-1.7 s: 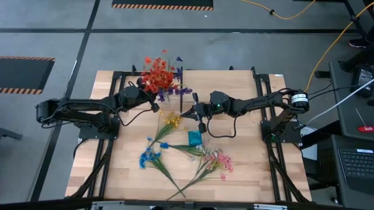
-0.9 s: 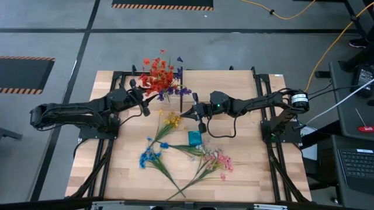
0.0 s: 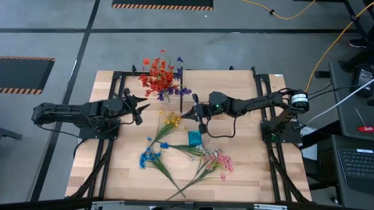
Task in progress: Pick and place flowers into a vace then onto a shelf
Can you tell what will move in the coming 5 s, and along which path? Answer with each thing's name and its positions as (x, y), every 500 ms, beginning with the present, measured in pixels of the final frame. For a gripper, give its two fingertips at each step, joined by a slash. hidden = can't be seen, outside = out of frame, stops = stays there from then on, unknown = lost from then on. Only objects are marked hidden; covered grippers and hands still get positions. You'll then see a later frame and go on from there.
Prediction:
robot's left gripper: (148, 99)/(150, 104) (150, 97)/(153, 103) (151, 96)/(154, 102) (153, 99)/(156, 105) (158, 94)/(161, 100) (157, 91)/(161, 96) (159, 92)/(161, 95) (157, 89)/(162, 96) (158, 90)/(163, 98) (159, 89)/(164, 96) (161, 88)/(166, 95)
robot's right gripper: (182, 117)/(182, 117) (182, 118)/(182, 118) (182, 117)/(182, 117) (185, 110)/(185, 110) (191, 108)/(191, 108) stops

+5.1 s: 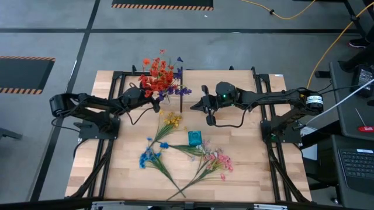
clear vase with red and purple flowers: (164, 79) (164, 79) (163, 78) (163, 77) (163, 77) (164, 78) (161, 74) (154, 64) (167, 55) (191, 50) (196, 48)
robot's left gripper: (161, 87)/(166, 95) (163, 87)/(167, 94) (161, 86)/(167, 93) (163, 85)/(168, 92) (163, 84)/(168, 91) (165, 86)/(168, 91) (162, 84)/(166, 89) (160, 74)/(164, 80) (171, 67)/(174, 74) (193, 64)/(195, 71) (193, 61)/(196, 67)
robot's right gripper: (191, 109)/(191, 109) (191, 109)/(191, 108) (191, 109)/(191, 108) (191, 109)/(191, 108) (191, 109)/(191, 108) (191, 109)/(191, 108) (191, 109)/(191, 108) (195, 103)/(195, 103) (209, 102)/(209, 102) (211, 106)/(211, 106) (212, 108)/(212, 108)

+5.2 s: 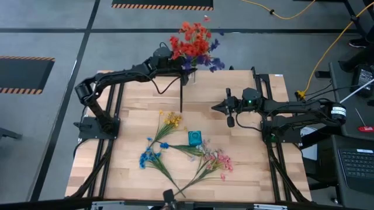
robot's left gripper: (194, 62)/(196, 68) (194, 63)/(197, 69) (194, 67)/(197, 74) (194, 67)/(196, 75) (192, 66)/(194, 74) (184, 68)/(186, 76) (165, 79)/(167, 86) (158, 98)/(159, 104) (155, 109)/(156, 112) (154, 123)/(155, 126) (153, 126)/(157, 132)

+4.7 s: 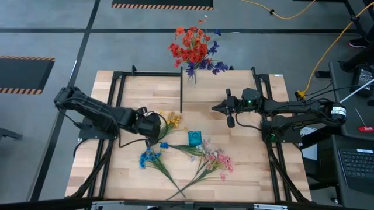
yellow flower bunch: (168, 126) (168, 126) (168, 126) (168, 126) (167, 128) (165, 125) (163, 121) (166, 118) (169, 116) (170, 119) (175, 126)
robot's left gripper: (154, 125)/(155, 129) (154, 126)/(157, 133) (158, 128)/(161, 135) (159, 127)/(161, 134) (157, 132)/(160, 138) (157, 133)/(160, 138) (156, 126)/(156, 127) (154, 120)/(154, 121) (165, 122)/(165, 122) (173, 123)/(173, 124) (181, 129)/(181, 130)
robot's right gripper: (212, 109)/(212, 109) (212, 109)/(212, 109) (212, 111)/(212, 111) (212, 117)/(212, 116) (212, 117)/(212, 117) (212, 117)/(212, 117) (212, 117)/(212, 117) (210, 117)/(210, 117) (210, 117)/(210, 117) (210, 117)/(210, 117) (209, 120)/(209, 120)

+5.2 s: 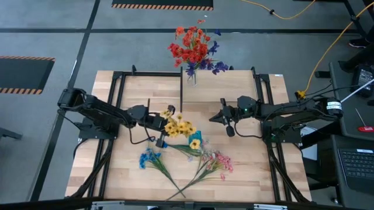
yellow flower bunch: (179, 130) (183, 124) (189, 124) (192, 125) (188, 125) (187, 125) stops
robot's left gripper: (185, 131)/(185, 131) (190, 125)/(190, 125) (193, 126)/(193, 127) (194, 128)/(194, 129) (194, 128)/(193, 131) (192, 126)/(191, 132) (177, 120)/(177, 127) (169, 123)/(169, 130) (170, 134)/(170, 141) (172, 142)/(172, 148) (168, 151)/(168, 158)

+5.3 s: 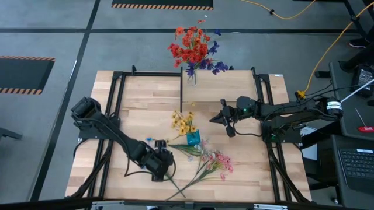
blue flower bunch: (158, 163) (158, 163) (157, 164) (152, 163) (147, 152) (151, 139) (153, 138) (156, 141) (156, 139) (158, 134) (158, 133)
robot's left gripper: (169, 158)/(169, 165) (168, 164)/(166, 171) (165, 167)/(163, 173) (161, 170)/(160, 174) (151, 156)/(151, 156) (159, 143)/(159, 144) (160, 144)/(160, 144) (164, 150)/(164, 150) (162, 149)/(162, 149) (164, 145)/(164, 145) (164, 145)/(164, 145)
robot's right gripper: (210, 121)/(210, 121) (210, 122)/(210, 121) (210, 122)/(210, 122) (210, 122)/(210, 122) (210, 122)/(210, 121) (208, 123)/(208, 123) (208, 138)/(208, 138) (200, 151)/(200, 151) (184, 155)/(184, 154) (175, 159)/(174, 152) (169, 156)/(168, 148)

